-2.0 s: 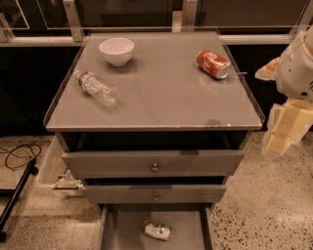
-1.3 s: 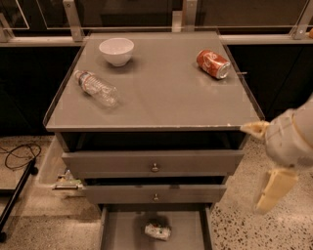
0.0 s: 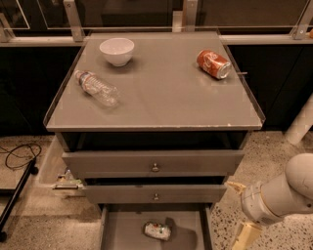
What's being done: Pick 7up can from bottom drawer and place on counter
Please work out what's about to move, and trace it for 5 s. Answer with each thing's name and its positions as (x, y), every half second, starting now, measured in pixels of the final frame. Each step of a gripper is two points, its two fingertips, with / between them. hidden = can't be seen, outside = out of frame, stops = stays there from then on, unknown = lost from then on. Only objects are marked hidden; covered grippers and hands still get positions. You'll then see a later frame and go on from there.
robot gripper: (226, 183)/(234, 248) (219, 189)/(227, 248) (212, 197)/(220, 248) (206, 205)/(214, 248) (202, 207)/(207, 248) (199, 206)/(201, 248) (196, 207)/(200, 248) (186, 207)/(187, 248) (178, 208)/(178, 248) (173, 209)/(172, 248) (171, 211)/(168, 248)

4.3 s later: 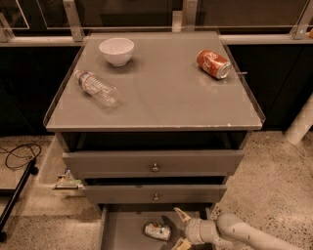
silver 7up can: (157, 231) (157, 231) (157, 231) (157, 231) (157, 231) (156, 232) (156, 232) (156, 232) (158, 232) (169, 232) (182, 229)
robot gripper: (175, 208)/(174, 248) (172, 210)/(169, 248) (170, 213)/(166, 248) (167, 214)/(163, 248) (165, 215)/(160, 248) (161, 222)/(155, 245) (159, 224)/(154, 243) (160, 224)/(155, 243) (161, 224)/(157, 243) (172, 222)/(168, 243) (185, 219)/(182, 241)

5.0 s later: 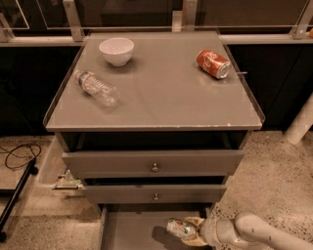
silver 7up can: (182, 229) (195, 221) (207, 209) (217, 196) (220, 191) (224, 181) (235, 160) (242, 126) (239, 97) (235, 91) (213, 70)
robot gripper: (185, 219)/(182, 241) (198, 210)/(195, 234) (209, 198)/(207, 223) (220, 184)/(217, 210) (222, 179)/(220, 206) (226, 167)/(224, 196) (237, 145)/(238, 178) (242, 109)/(243, 145) (239, 80)/(240, 116) (235, 74)/(236, 110) (213, 53)/(215, 88)

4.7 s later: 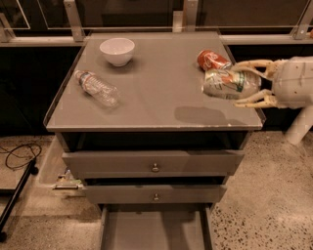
silver 7up can: (231, 84) (203, 62) (187, 61) (177, 70) (175, 75) (176, 77) (177, 77) (178, 80) (178, 81) stops
robot gripper: (231, 67)/(233, 104) (205, 46)/(206, 80) (189, 45)/(190, 77) (179, 54)/(179, 83) (177, 61)/(175, 87) (179, 66)/(174, 89) (180, 67)/(174, 89) (181, 70)/(175, 91) (181, 71)/(176, 92) (181, 72)/(175, 94) (180, 73)/(175, 96)

